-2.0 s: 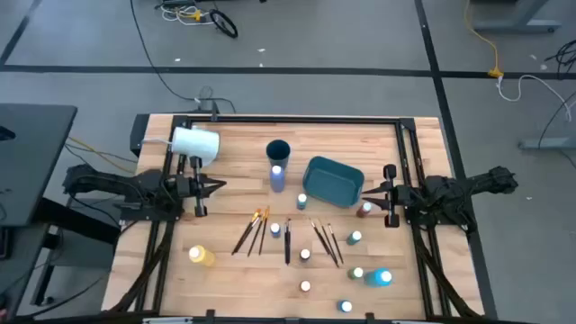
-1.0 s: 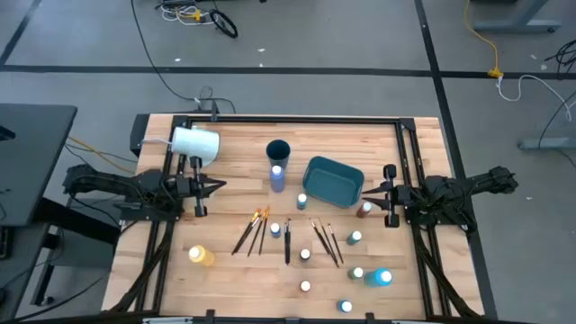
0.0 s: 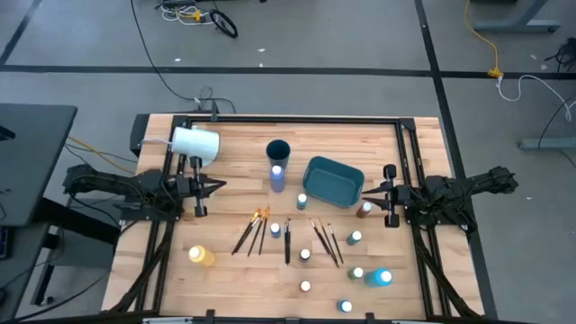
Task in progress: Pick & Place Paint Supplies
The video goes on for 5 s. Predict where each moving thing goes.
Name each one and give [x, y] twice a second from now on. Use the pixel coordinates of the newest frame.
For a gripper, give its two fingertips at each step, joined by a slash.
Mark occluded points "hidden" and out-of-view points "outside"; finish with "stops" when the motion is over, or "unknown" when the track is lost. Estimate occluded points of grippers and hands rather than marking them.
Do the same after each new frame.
robot's left gripper: [227, 183]/[227, 184] [227, 183]/[227, 184] [227, 183]/[227, 184] [227, 183]/[227, 184] [227, 183]/[227, 184] [227, 183]/[227, 184] [225, 181]/[225, 182] [217, 181]/[217, 184] [222, 174]/[222, 183] [250, 179]/[249, 188] [266, 183]/[265, 193]
robot's right gripper: [362, 198]/[362, 193] [362, 198]/[362, 193] [362, 198]/[362, 193] [362, 198]/[362, 193] [362, 198]/[362, 193] [370, 201]/[369, 196] [378, 174]/[379, 170] [373, 181]/[374, 171] [373, 192]/[373, 180] stops

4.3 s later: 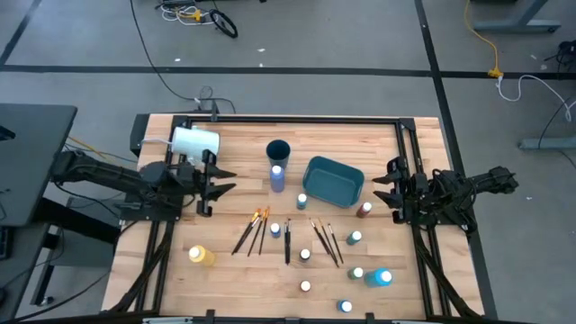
robot's left gripper: [238, 176]/[237, 185] [262, 180]/[262, 190] [268, 185]/[268, 194] [266, 171]/[268, 180] [264, 170]/[267, 177] [271, 172]/[274, 180] [279, 161]/[286, 174] [277, 163]/[284, 175] [277, 161]/[283, 173] [279, 164]/[283, 172] [287, 164]/[290, 171]

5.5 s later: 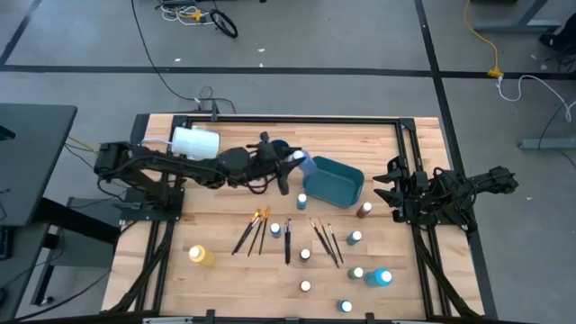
robot's left gripper: [303, 149]/[306, 157] [320, 150]/[324, 156] [315, 150]/[319, 157] [313, 147]/[318, 155] [318, 146]/[324, 156] stops
robot's right gripper: [374, 190]/[373, 178] [374, 189]/[373, 178] [374, 189]/[373, 178] [375, 196]/[373, 184] [401, 243]/[390, 234] [406, 252]/[393, 245] [407, 271]/[394, 265] [397, 293]/[384, 288] [397, 295]/[384, 290] [387, 292]/[375, 285] [386, 291]/[375, 285]

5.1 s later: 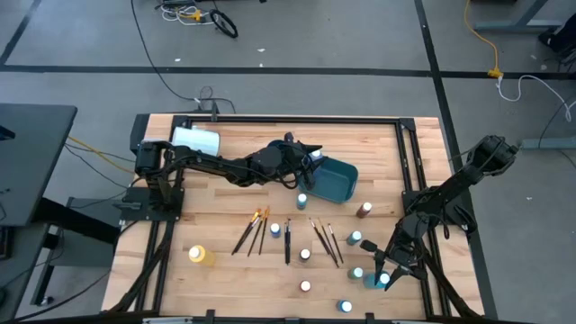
large turquoise paint bottle: [377, 280] [379, 279] [367, 240] [345, 188] [338, 170] [342, 172] stops
robot's left gripper: [322, 147]/[327, 157] [322, 148]/[326, 161] [319, 152]/[322, 166] [285, 130]/[293, 141] [267, 144]/[269, 158] [268, 152]/[269, 166] [268, 151]/[269, 165] [268, 151]/[269, 164] [261, 156]/[262, 170] [232, 212]/[223, 224] [216, 228]/[205, 237]
robot's right gripper: [385, 291]/[376, 286] [387, 287]/[378, 283] [401, 249]/[394, 242] [344, 166]/[346, 158] [325, 158]/[329, 152] [334, 157]/[338, 152] [343, 162]/[347, 157] [343, 163]/[348, 157] [339, 173]/[342, 161] [340, 181]/[341, 169] [338, 184]/[338, 172]

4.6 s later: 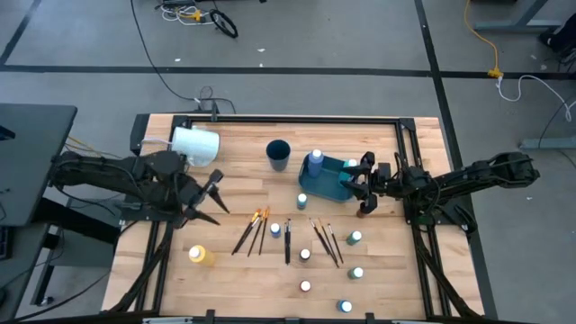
yellow paint bottle: [203, 256] [203, 256] [203, 256] [203, 256] [206, 255] [227, 237] [255, 211] [283, 200] [307, 191] [307, 190] [312, 179]
robot's left gripper: [229, 214]/[219, 225] [217, 229]/[206, 239] [205, 252]/[192, 257] [203, 258]/[190, 263] [206, 257]/[198, 261] [225, 238]/[219, 245] [250, 209]/[248, 218] [296, 190]/[295, 200] [315, 182]/[315, 192] [314, 178]/[314, 194] [287, 161]/[290, 178]
robot's right gripper: [340, 181]/[340, 169] [338, 184]/[338, 172] [338, 178]/[339, 167] [338, 174]/[341, 164] [338, 174]/[341, 164] [338, 174]/[341, 164] [330, 192]/[329, 178] [315, 199]/[314, 180] [303, 201]/[303, 184] [303, 200]/[302, 187] [306, 187]/[307, 174]

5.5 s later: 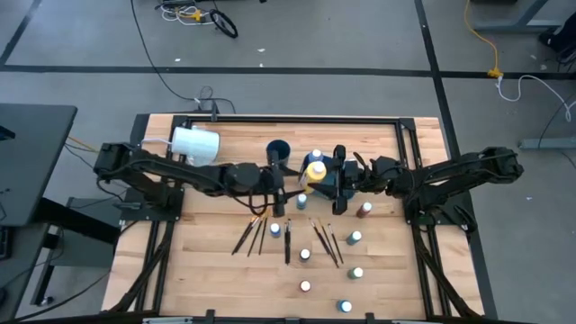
yellow paint bottle: [313, 176] [314, 174] [315, 173] [315, 173] [314, 173] [313, 172] [312, 174] [320, 183] [330, 176] [333, 169] [333, 170]
robot's right gripper: [308, 184]/[309, 170] [310, 181]/[311, 167] [310, 181]/[311, 166] [322, 175]/[324, 154] [324, 179]/[324, 160] [315, 173]/[315, 158] [314, 171]/[314, 162] [317, 175]/[319, 168] [325, 167]/[328, 161] [329, 159]/[333, 154] [328, 159]/[333, 152]

